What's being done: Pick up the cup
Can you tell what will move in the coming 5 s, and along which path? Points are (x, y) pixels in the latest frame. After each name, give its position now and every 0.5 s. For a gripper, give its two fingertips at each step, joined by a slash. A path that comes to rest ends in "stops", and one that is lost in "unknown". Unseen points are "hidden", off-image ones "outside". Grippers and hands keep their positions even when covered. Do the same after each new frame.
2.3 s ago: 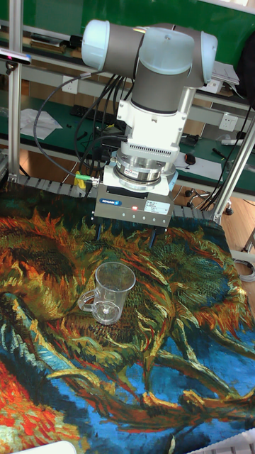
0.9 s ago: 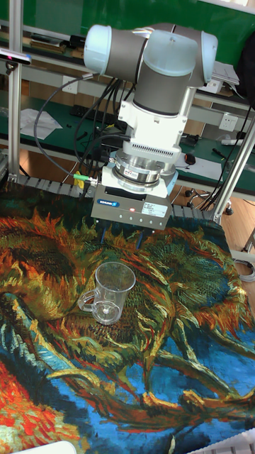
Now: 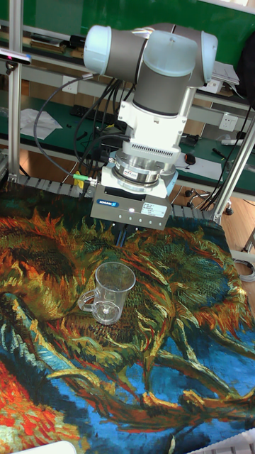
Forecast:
two-finger parallel gripper: (117, 246)/(121, 247) (117, 246)/(121, 247) (117, 246)/(121, 247) (117, 246)/(121, 247) (118, 247)/(122, 248) (118, 247)/(122, 248) (120, 247)/(124, 248) (124, 248)/(128, 248) (121, 246)/(125, 247) (115, 244)/(119, 244) (109, 241)/(113, 242)

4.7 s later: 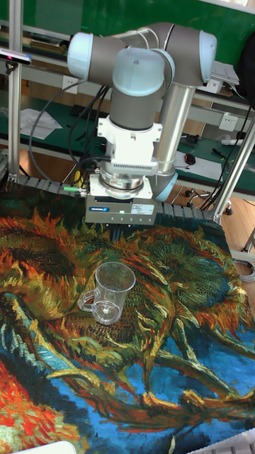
two-finger parallel gripper: (113, 242)/(117, 243) (106, 240)/(110, 241) (102, 241)/(106, 242) (99, 244)/(103, 244) (98, 246)/(105, 247) (98, 248)/(108, 249) (95, 252)/(120, 253) (93, 263)/(131, 266) (91, 274)/(142, 278) (89, 274)/(140, 279) (88, 274)/(138, 278)

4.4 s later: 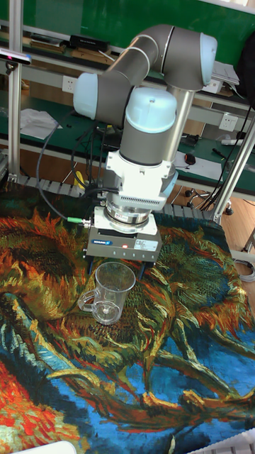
two-finger parallel gripper: (89, 274)/(140, 279) (88, 274)/(138, 279) (87, 273)/(137, 278) (88, 274)/(138, 278) (90, 274)/(140, 278) (92, 279)/(139, 282) (93, 286)/(136, 288) (90, 287)/(135, 289) (86, 284)/(135, 286) (88, 283)/(137, 285) (90, 283)/(137, 285)

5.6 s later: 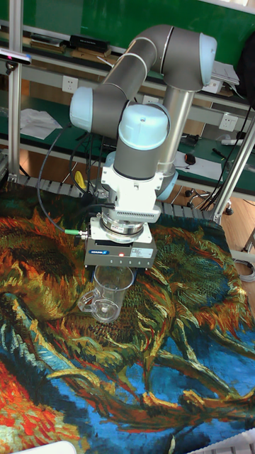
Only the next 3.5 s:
clear plastic cup with handle: (108, 292) (108, 292) (108, 291) (108, 286) (108, 280) (108, 274) (110, 272) (111, 270)
two-finger parallel gripper: (92, 281)/(133, 283) (92, 281)/(133, 283) (91, 281)/(133, 284) (91, 276)/(134, 279) (91, 270)/(135, 273) (91, 263)/(135, 266) (92, 262)/(137, 265) (94, 260)/(138, 264)

